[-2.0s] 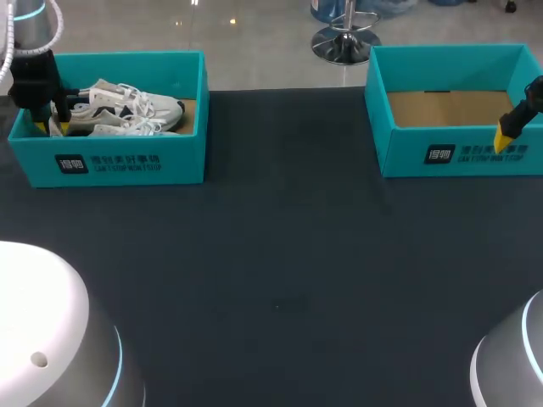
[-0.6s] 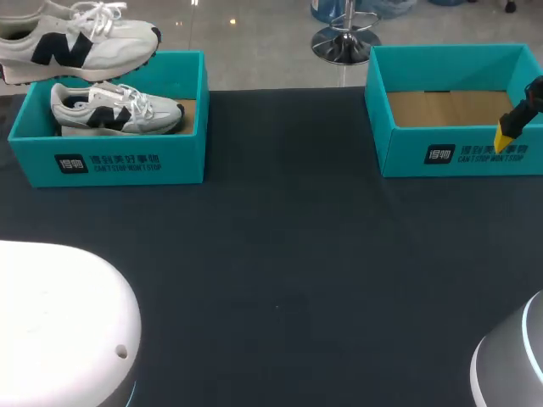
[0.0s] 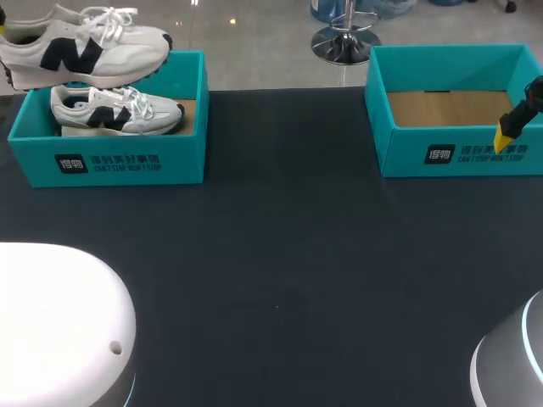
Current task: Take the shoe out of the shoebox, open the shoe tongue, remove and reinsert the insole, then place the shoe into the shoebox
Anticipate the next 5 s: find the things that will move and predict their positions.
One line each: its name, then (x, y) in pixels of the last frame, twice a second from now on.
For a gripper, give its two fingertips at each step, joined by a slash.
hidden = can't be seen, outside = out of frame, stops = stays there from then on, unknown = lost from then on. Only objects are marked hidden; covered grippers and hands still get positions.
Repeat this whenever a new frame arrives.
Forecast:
white sneaker with black logo: (85, 52) (171, 109) (255, 193) (269, 213) (276, 224) (283, 261) (287, 274) stops
black insole with white logo: (82, 59) (169, 115) (253, 198) (267, 217) (274, 228) (281, 263) (285, 277) stops
robot's left gripper: outside (83, 89)/(77, 89) (158, 169)/(151, 169) (173, 192)/(167, 191) (185, 209)/(179, 209) (204, 253)/(199, 253) (212, 264)/(208, 264) (229, 255)/(196, 258) (151, 249)/(97, 261) (113, 247)/(62, 273) (80, 247)/(40, 285)

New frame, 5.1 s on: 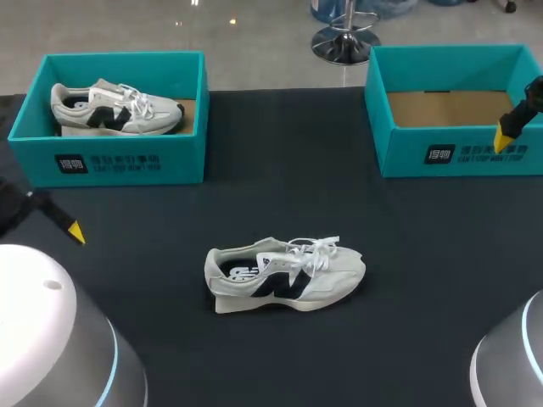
robot's left gripper: (79, 246)/(43, 286) (107, 265)/(86, 306) (144, 272)/(123, 309) (152, 280)/(131, 315) (151, 268)/(132, 303) (160, 267)/(153, 307) (192, 265)/(188, 305) (209, 265)/(206, 305) (216, 267)/(214, 306) (218, 270)/(217, 299) (222, 267)/(220, 296)

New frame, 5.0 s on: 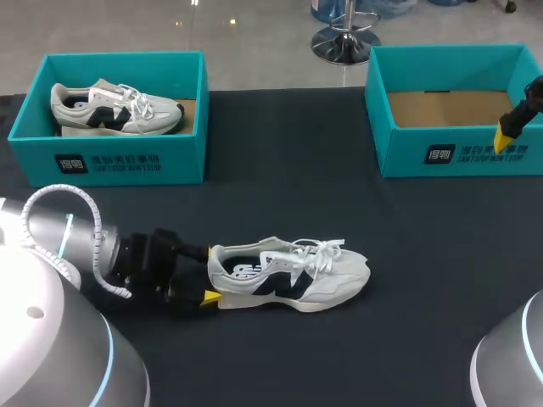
robot's right gripper: (497, 151)/outside (497, 151)/outside (497, 151)/outside (497, 151)/outside (497, 151)/outside (492, 150)/outside (404, 181)/(462, 194) (334, 231)/(389, 229) (302, 233)/(356, 229) (296, 235)/(348, 226) (265, 253)/(314, 242)

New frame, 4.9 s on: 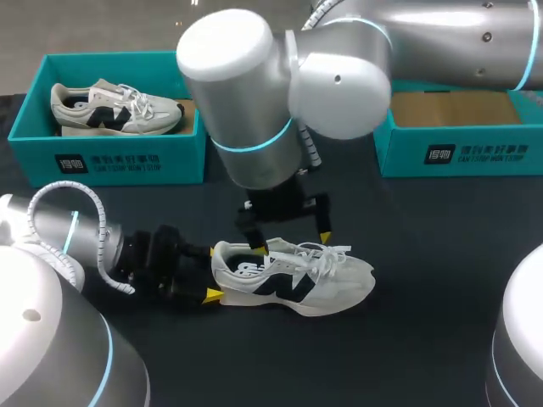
robot's right gripper: (270, 252)/(319, 240) (248, 255)/(295, 244) (256, 255)/(300, 243) (257, 267)/(301, 255) (260, 271)/(302, 258) (280, 269)/(298, 263) (314, 257)/(316, 257) (304, 254)/(325, 247) (311, 251)/(313, 251) (337, 250)/(339, 249) (342, 247)/(349, 247)

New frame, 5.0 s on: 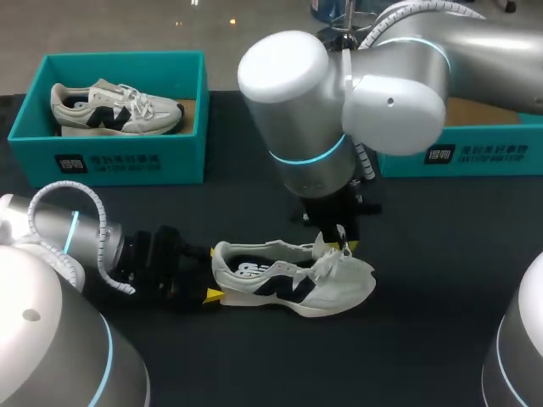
robot's right gripper: (342, 247)/(349, 247) (284, 233)/(329, 226) (254, 232)/(299, 204) (258, 239)/(284, 197) (255, 256)/(262, 216) (260, 253)/(266, 238) (262, 257)/(262, 257) (272, 258)/(272, 258) (276, 256)/(276, 256) (270, 269)/(276, 255) (262, 287)/(270, 272)

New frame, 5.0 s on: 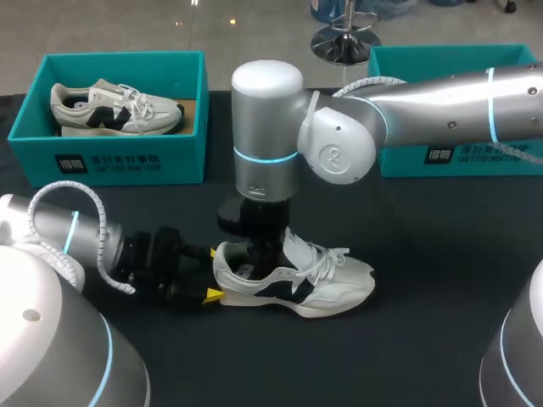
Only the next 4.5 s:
robot's right gripper: (262, 287)/(270, 272) (265, 280)/(265, 280) (267, 261)/(267, 261) (270, 260)/(270, 260) (268, 269)/(272, 260) (261, 287)/(275, 259) (262, 284)/(270, 269) (264, 282)/(264, 281) (261, 275)/(261, 274) (268, 255)/(268, 254)

